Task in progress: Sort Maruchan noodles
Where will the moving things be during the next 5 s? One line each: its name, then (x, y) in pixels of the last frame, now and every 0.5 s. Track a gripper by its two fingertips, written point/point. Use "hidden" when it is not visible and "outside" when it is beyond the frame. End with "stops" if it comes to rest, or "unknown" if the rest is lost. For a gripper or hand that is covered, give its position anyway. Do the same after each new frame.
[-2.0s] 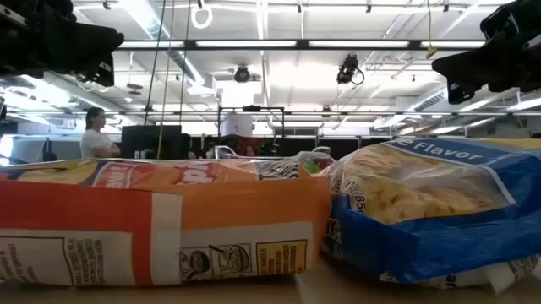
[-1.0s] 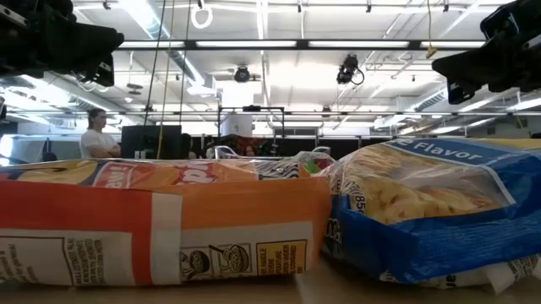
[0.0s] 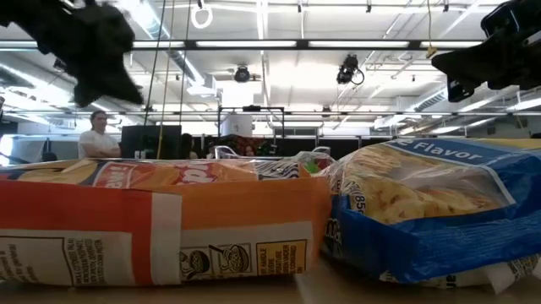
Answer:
green and yellow noodle packet: (254, 177) (254, 177) (254, 177) (254, 177) (254, 177) (254, 177) (254, 177) (254, 177) hidden (133, 112) (13, 15)
robot's left gripper: (140, 111)/(140, 110) (100, 189)/(125, 177) (100, 211)/(132, 198) (115, 212)/(146, 198) (120, 207)/(147, 195) (115, 181)/(127, 175) (150, 170)/(118, 181) (180, 196)/(144, 216) (192, 194)/(191, 195) (198, 81)/(197, 81) outside
robot's right gripper: (431, 62)/(430, 64) (431, 61)/(430, 62) (431, 60)/(430, 62) (431, 60)/(430, 61) (430, 60)/(429, 61) (430, 25)/(429, 26) (432, 10)/(431, 12) (432, 11)/(431, 12) (434, 7)/(433, 8) outside outside

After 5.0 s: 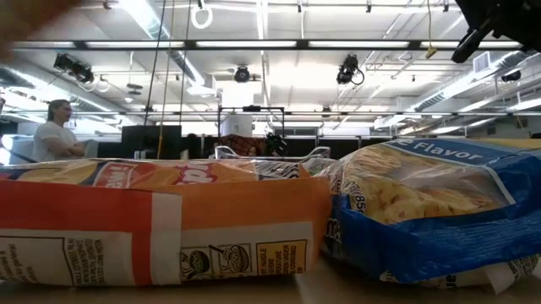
robot's left gripper: outside outside outside outside outside (49, 8)/outside (131, 106)/(144, 106) (133, 163)/(152, 168) (121, 182)/(140, 190) (119, 180)/(120, 181) (136, 100)/(136, 100)
robot's right gripper: outside outside outside outside outside (427, 5)/(426, 7) (401, 55)/(398, 68) (388, 82)/(388, 98) (385, 88)/(386, 104) stops

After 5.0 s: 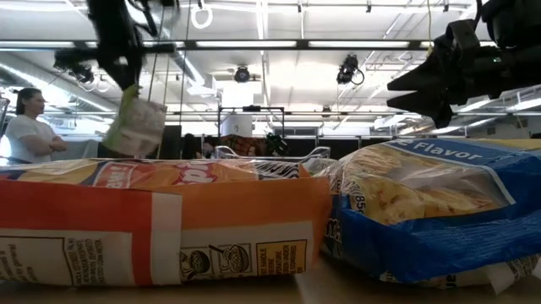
green and white noodle packet: (135, 126) hidden hidden hidden (2, 96) hidden hidden hidden hidden hidden hidden
robot's left gripper: (136, 100)/(136, 100) (114, 49)/(114, 49) outside outside outside outside outside outside outside outside outside
robot's right gripper: (386, 88)/(386, 104) (403, 71)/(392, 91) (399, 73)/(391, 95) (391, 76)/(387, 97) (385, 85)/(386, 102) (382, 66)/(384, 84) (335, 10)/(340, 29) (292, 21)/(300, 38) (260, 7)/(270, 27) (254, 5)/(264, 29) outside/(259, 24)

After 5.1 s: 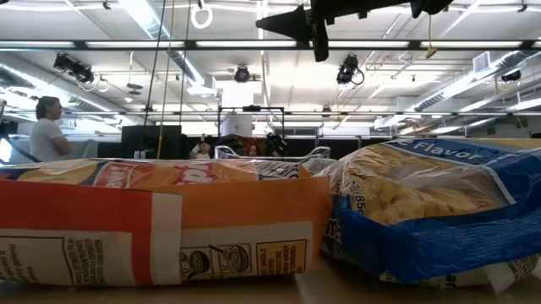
clear plastic bin: (1, 127) (1, 127) (2, 131) (3, 134) (3, 135) (5, 137) (6, 140) (7, 140) (7, 140) (14, 143) (14, 142)
robot's right gripper: outside/(258, 24) (251, 2)/(258, 28) (251, 7)/(259, 32) (252, 11)/(259, 37) (253, 17)/(261, 43) stops

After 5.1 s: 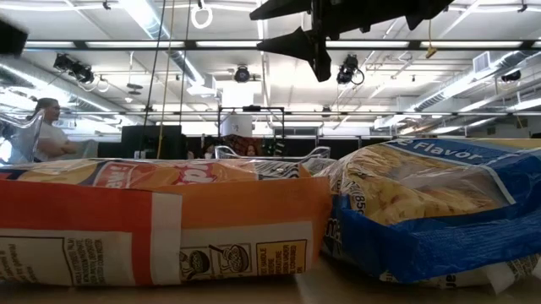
robot's right gripper: (252, 18)/(259, 46) (252, 21)/(259, 49) (252, 19)/(259, 48) outside/(252, 29) outside/(251, 6) outside/(260, 7) outside/(261, 14) outside/(263, 23) outside/(263, 25) outside/(262, 31) outside/(262, 28)

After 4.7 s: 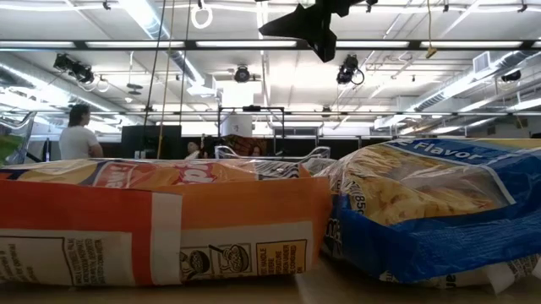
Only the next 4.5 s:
robot's left gripper: outside outside (69, 94)/(64, 87) outside outside (221, 83)/(224, 71) (198, 56)/(200, 49) (183, 25)/(185, 16) (149, 17)/(150, 7) (112, 74)/(109, 67)
robot's right gripper: outside/(262, 31) outside/(258, 1) outside outside outside (354, 115)/(353, 115) (314, 174)/(322, 172) (273, 75)/(280, 87) (327, 191)/(340, 187) (241, 116)/(257, 127)

